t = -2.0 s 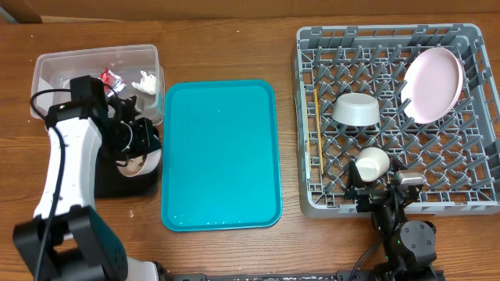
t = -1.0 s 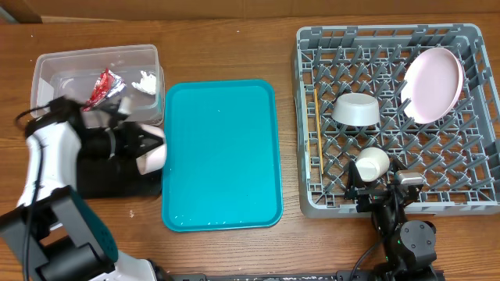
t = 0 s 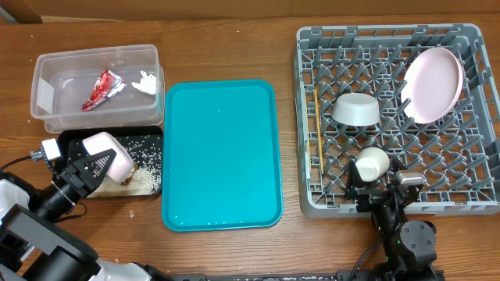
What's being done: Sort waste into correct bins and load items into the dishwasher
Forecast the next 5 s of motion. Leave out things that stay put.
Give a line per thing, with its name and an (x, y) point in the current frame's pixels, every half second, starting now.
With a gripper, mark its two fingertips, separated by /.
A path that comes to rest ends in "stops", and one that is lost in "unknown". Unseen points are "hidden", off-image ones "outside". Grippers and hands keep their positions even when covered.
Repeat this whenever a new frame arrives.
small pink bowl: (109, 156) (106, 151) (111, 150) (159, 128) (236, 91) (309, 69) (319, 90) (325, 83) (332, 76) (335, 72) (325, 80)
robot's left gripper: (114, 151)/(114, 151) (112, 148)/(112, 148) (112, 143)/(112, 143) (141, 140)/(141, 140) (247, 95)/(247, 95) (324, 68)/(324, 69) (338, 89)/(338, 89) (348, 63)/(348, 63) (368, 72)/(368, 72) (341, 63)/(344, 62) (315, 79)/(334, 65)

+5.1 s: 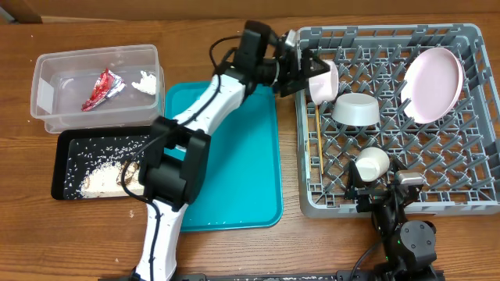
robot's left gripper: (306, 83)/(326, 68) (243, 85)/(277, 75) (148, 117)/(200, 112) (131, 133)/(186, 127) (134, 98)/(189, 90) (137, 103)/(190, 105) (135, 148)/(181, 149) (152, 166)/(191, 166) stops

